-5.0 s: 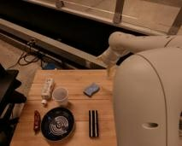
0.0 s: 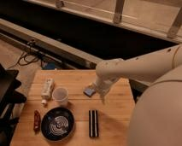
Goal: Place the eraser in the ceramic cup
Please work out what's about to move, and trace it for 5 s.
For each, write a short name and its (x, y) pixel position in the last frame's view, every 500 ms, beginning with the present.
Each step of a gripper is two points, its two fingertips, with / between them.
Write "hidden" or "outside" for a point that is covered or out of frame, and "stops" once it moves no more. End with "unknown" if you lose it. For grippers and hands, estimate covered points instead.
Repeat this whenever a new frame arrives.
robot's right gripper: (89, 90)/(105, 104) (88, 94)/(104, 107) (88, 96)/(105, 109) (91, 106)/(106, 120) (93, 109)/(107, 121) (93, 106)/(107, 119) (93, 106)/(108, 119) (88, 109)/(104, 120) (88, 110)/(103, 120) stops

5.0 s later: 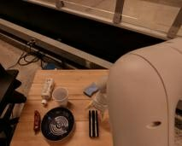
black and white striped eraser: (94, 124) (90, 119) (87, 114) (84, 109) (81, 104) (78, 100) (75, 95) (72, 90) (69, 85) (66, 80) (63, 75)
robot's right gripper: (87, 111)/(103, 121) (87, 117)/(102, 126) (90, 120)/(99, 126) (93, 120)/(97, 123) (92, 115)/(97, 118) (90, 105)/(95, 108) (87, 95)/(92, 97) (80, 86)/(85, 88) (68, 81)/(74, 83) (60, 75)/(66, 76) (60, 74)/(66, 74)

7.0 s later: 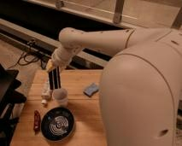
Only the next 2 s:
black and white striped eraser: (55, 77) (55, 82) (59, 85) (60, 86) (58, 87)
robot's right gripper: (52, 73)/(57, 73) (53, 78)/(58, 78) (57, 80)/(62, 80) (59, 81)/(64, 81) (54, 82)/(61, 82)

